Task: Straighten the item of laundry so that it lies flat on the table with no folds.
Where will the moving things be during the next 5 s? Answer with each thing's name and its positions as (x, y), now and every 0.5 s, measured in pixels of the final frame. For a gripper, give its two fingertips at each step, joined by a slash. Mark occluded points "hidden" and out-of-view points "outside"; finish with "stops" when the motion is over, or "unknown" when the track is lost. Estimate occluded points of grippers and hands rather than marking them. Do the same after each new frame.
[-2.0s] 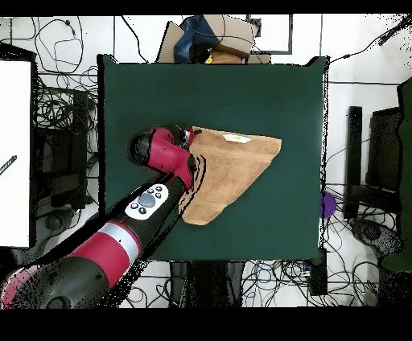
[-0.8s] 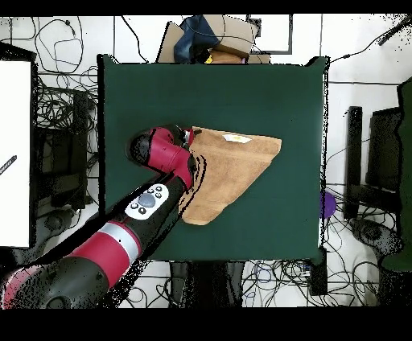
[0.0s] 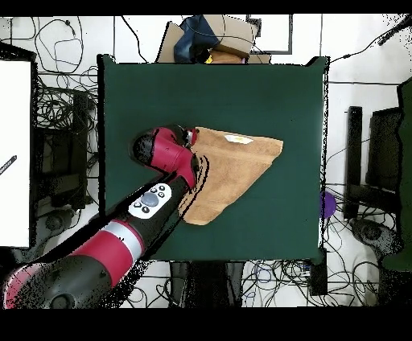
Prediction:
tan towel: (224, 170) (224, 170) (225, 170) (223, 168) (220, 167) (218, 167) (211, 163) (199, 154) (193, 149) stops
gripper: (189, 128)/(197, 129) (195, 130)/(195, 130) (195, 130)/(195, 130) (194, 129)/(194, 129) (188, 125)/(188, 125) (187, 126)/(187, 126) (179, 126)/(179, 126) (169, 119)/(169, 119) (161, 111)/(161, 111) (158, 106)/(158, 106) (157, 106)/(157, 106)

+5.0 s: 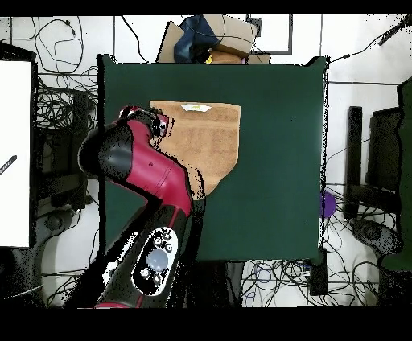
gripper: (158, 107)/(158, 107) (167, 131)/(167, 131) (191, 151)/(191, 151) (223, 166)/(223, 166) (235, 169)/(235, 169) (236, 171)/(236, 171) (266, 175)/(266, 175) (284, 176)/(284, 176) (294, 177)/(294, 177) (295, 174)/(295, 174) (290, 174)/(290, 174)

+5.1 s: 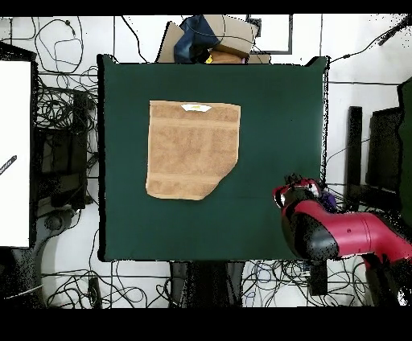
gripper: (289, 175)/(289, 175) (285, 179)/(285, 179) (273, 187)/(273, 187) (258, 189)/(258, 189) (256, 177)/(256, 177) (241, 162)/(241, 162) (228, 155)/(228, 155) (238, 159)/(238, 159) (243, 162)/(243, 162) (239, 173)/(239, 173) (241, 176)/(241, 176)

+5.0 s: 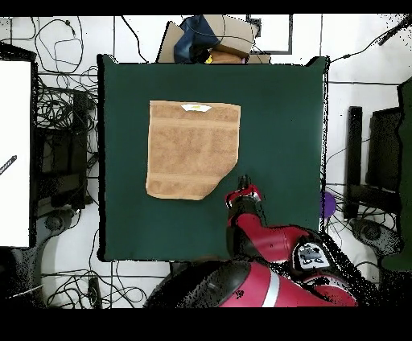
gripper: (241, 176)/(241, 176) (241, 177)/(241, 177) (237, 178)/(237, 178) (238, 181)/(238, 181) (242, 181)/(242, 181) (243, 172)/(243, 172) (227, 166)/(227, 166) (215, 172)/(215, 172) (216, 180)/(216, 180) (214, 186)/(214, 186) (212, 191)/(212, 191)

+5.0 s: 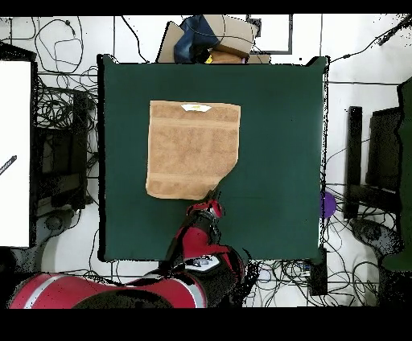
gripper: (212, 191)/(212, 191) (210, 193)/(220, 190) (210, 194)/(220, 191) (213, 199)/(222, 195) (216, 205)/(224, 201) (218, 208)/(227, 205) (220, 207)/(228, 204) (216, 203)/(225, 200) (211, 197)/(219, 194) (208, 196)/(217, 193) (206, 198)/(215, 195)

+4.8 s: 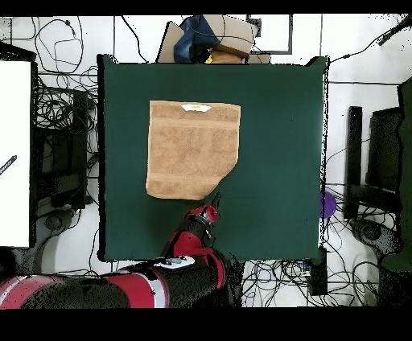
gripper: (206, 197)/(214, 194) (205, 198)/(214, 195) (203, 198)/(211, 195) (203, 197)/(211, 194) (201, 196)/(210, 193) (199, 196)/(207, 193) (200, 202)/(208, 199) (202, 208)/(210, 205) (201, 210)/(209, 208) stops

